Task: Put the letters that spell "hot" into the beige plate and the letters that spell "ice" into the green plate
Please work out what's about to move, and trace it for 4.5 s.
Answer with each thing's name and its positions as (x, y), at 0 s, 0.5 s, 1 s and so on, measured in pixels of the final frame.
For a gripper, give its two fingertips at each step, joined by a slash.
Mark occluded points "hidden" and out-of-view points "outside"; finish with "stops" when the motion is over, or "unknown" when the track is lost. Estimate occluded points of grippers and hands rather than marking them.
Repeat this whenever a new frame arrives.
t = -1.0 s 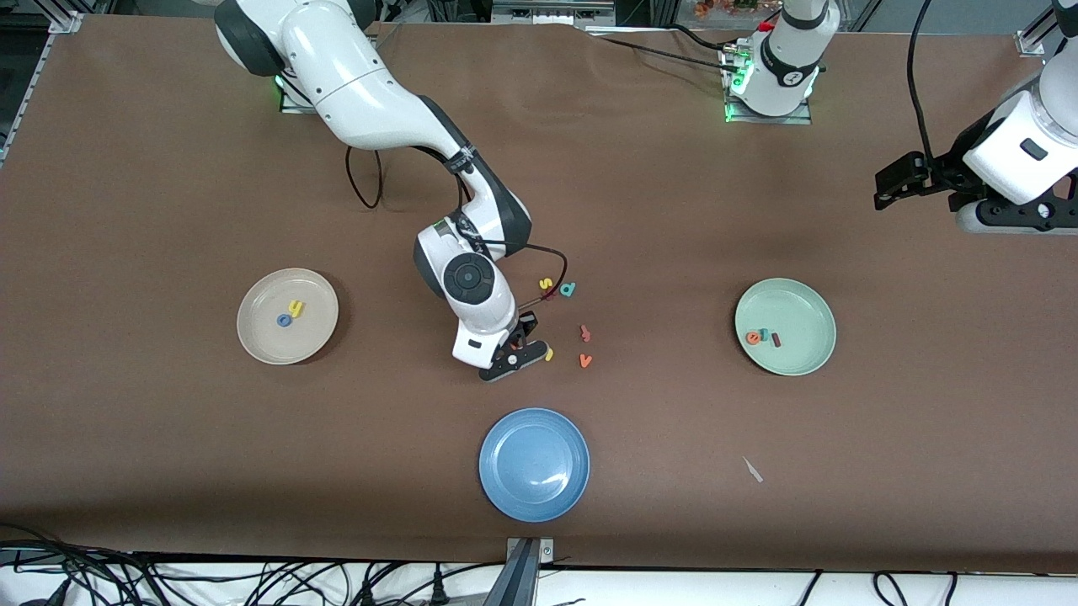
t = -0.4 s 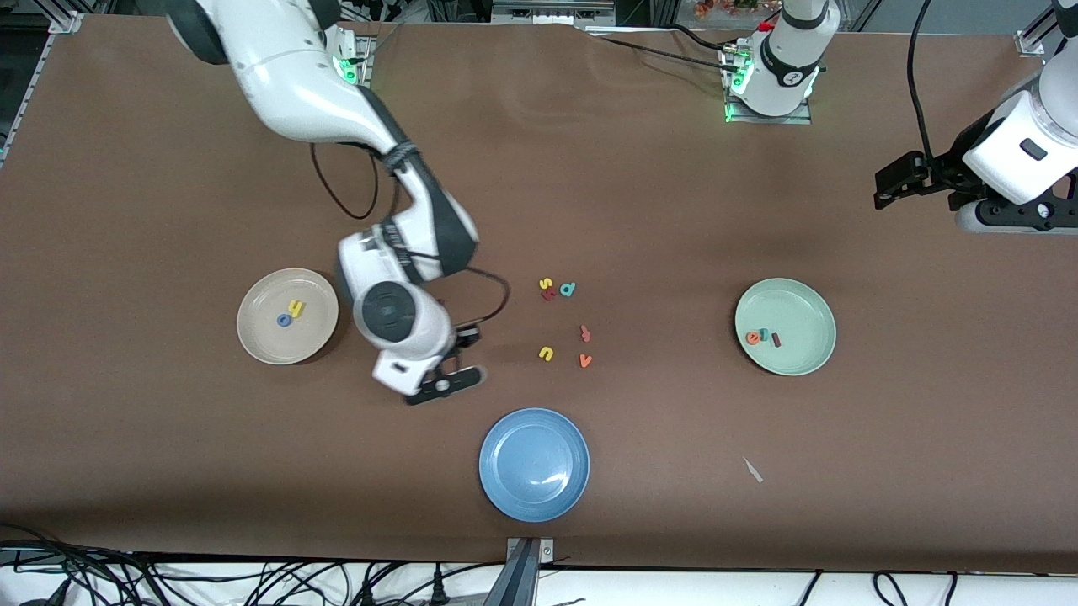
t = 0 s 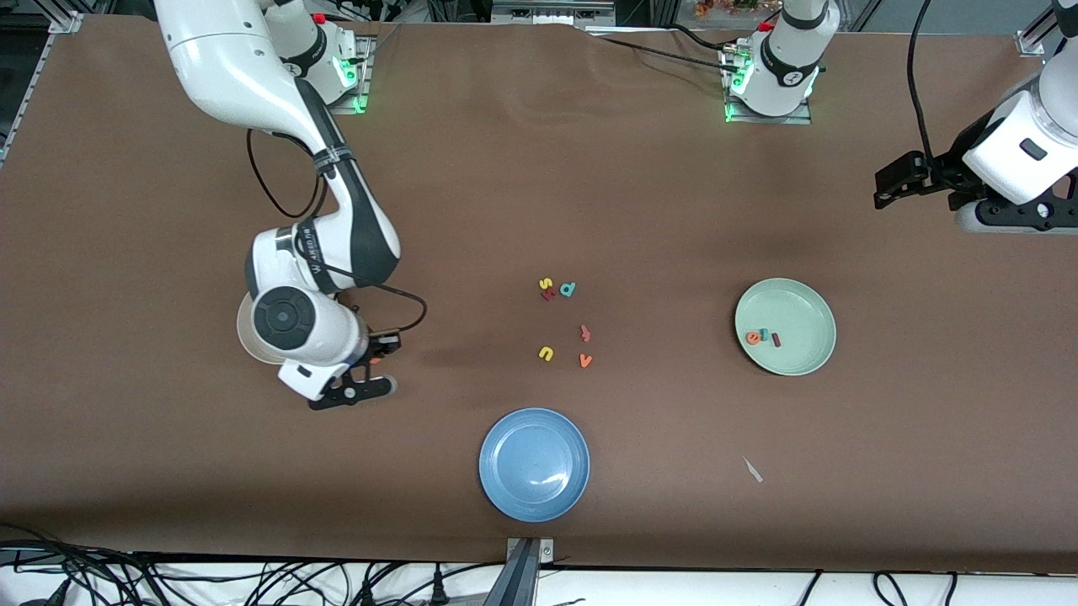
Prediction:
orange letter t: (381, 353) (312, 335) (318, 325) hidden hidden (318, 325) stops
robot's right gripper: (369, 355)/(379, 353) (301, 337)/(310, 335) (301, 320)/(327, 317) (290, 324)/(335, 325) (300, 314)/(345, 321) (239, 286)/(288, 291) (181, 228)/(239, 230) (129, 200)/(192, 202) (119, 196)/(184, 197) (119, 196)/(184, 197)

